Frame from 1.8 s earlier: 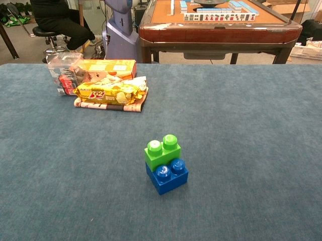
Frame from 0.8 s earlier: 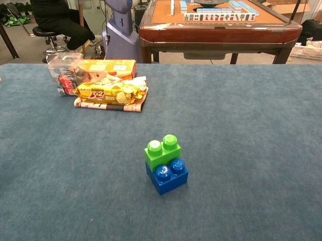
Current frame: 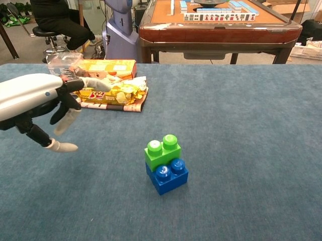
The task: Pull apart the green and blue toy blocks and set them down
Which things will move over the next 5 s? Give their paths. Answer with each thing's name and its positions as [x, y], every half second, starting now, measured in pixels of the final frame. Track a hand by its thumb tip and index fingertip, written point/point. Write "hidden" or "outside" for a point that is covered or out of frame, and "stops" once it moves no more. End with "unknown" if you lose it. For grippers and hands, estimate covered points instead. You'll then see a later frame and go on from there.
green toy block: [163, 152] [163, 152] [163, 152] [163, 152] [163, 152] [163, 152] [163, 152] [163, 152] [163, 152] [163, 151] [167, 147]
blue toy block: [167, 173] [167, 173] [167, 173] [167, 173] [167, 173] [167, 173] [167, 173] [167, 173] [167, 173] [168, 172] [173, 166]
left robot hand: [77, 148]/[110, 89] [100, 153]/[133, 96] [127, 168]/[164, 107] [142, 177]/[182, 117] [156, 180]/[198, 118] [159, 180]/[206, 121] [162, 182]/[216, 125] [163, 186]/[221, 136] [160, 188]/[219, 144] [162, 189]/[220, 146] [175, 185]/[235, 141]

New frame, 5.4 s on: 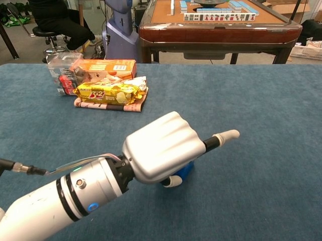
green toy block: [169, 146] [169, 146] [169, 146] [169, 146] [169, 146] [169, 146] [169, 146] [166, 143] [162, 139] [125, 90] [112, 59]
blue toy block: [175, 164] [175, 164] [175, 164] [175, 164] [175, 164] [175, 164] [175, 164] [173, 160] [172, 155] [140, 102] [131, 69]
left robot hand: [181, 181]/[239, 134] [159, 190]/[217, 139] [126, 164]/[175, 120] [144, 158]/[181, 120] [159, 158]/[190, 124] [161, 161]/[185, 131] [162, 162]/[183, 135] [161, 159]/[179, 132] [159, 155]/[174, 127] [129, 104]/[131, 77] [119, 71]/[112, 45]
right robot hand: outside outside outside outside outside outside outside outside outside [314, 78]/[295, 34] [249, 59]/[231, 22]

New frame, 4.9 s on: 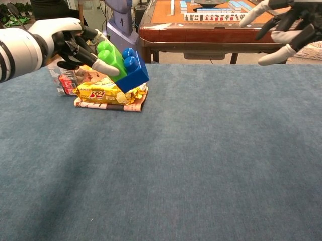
green toy block: [112, 61] [114, 50] [115, 49] [116, 52] [118, 54] [115, 55] [108, 66] [100, 116] [128, 164] stops
blue toy block: [130, 71] [134, 59] [135, 58] [136, 61] [138, 63] [143, 63] [159, 71] [198, 100] [164, 139] [181, 147] [179, 147]
left robot hand: [118, 73]/[112, 48] [121, 62]/[112, 34] [122, 61]/[112, 34] [123, 64]/[113, 36] [125, 65]/[115, 38] [122, 66]/[113, 40] [114, 77]/[108, 53] [102, 130]/[107, 104] [86, 122]/[93, 77] [18, 81]/[16, 38] outside
right robot hand: [259, 62]/[241, 25] [199, 51]/[183, 13] [171, 59]/[157, 21] [157, 69]/[146, 34] [148, 69]/[142, 40] [151, 71]/[148, 45] [167, 79]/[162, 53] [209, 107]/[195, 82] [237, 90]/[210, 49] [307, 69]/[280, 18] outside

